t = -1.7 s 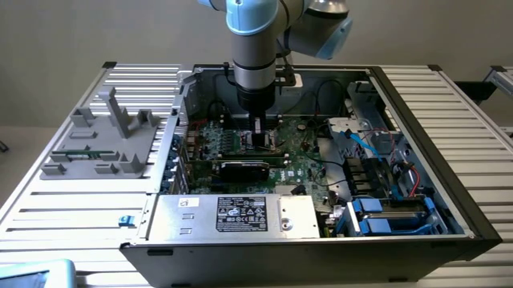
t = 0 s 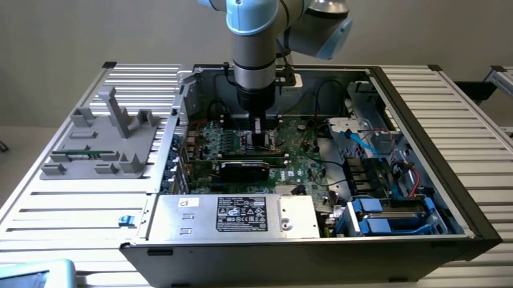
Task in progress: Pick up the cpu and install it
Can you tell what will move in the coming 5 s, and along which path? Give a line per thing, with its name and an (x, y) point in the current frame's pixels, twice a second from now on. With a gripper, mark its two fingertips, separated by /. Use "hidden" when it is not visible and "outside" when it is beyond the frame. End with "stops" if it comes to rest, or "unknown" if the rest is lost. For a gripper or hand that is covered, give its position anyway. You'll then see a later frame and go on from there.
gripper: (259, 148)/(258, 133) (259, 149)/(258, 132) (259, 149)/(258, 131) (259, 144)/(258, 127) (259, 137)/(258, 120) (260, 131)/(259, 113) (261, 126)/(260, 108) stops

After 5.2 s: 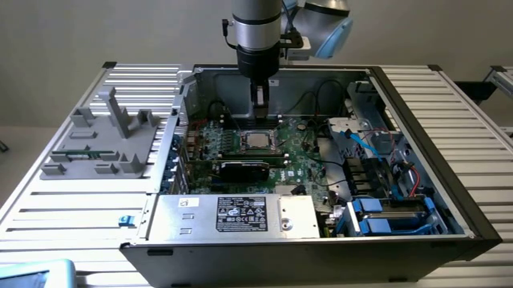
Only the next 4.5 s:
gripper: (261, 123)/(260, 111) (261, 120)/(260, 115) (262, 118)/(262, 117) (270, 118)/(269, 117) (279, 118)/(279, 117) (289, 118)/(289, 117) (299, 118)/(298, 117) (303, 119)/(303, 119) (304, 122)/(304, 121) (304, 124)/(304, 124)

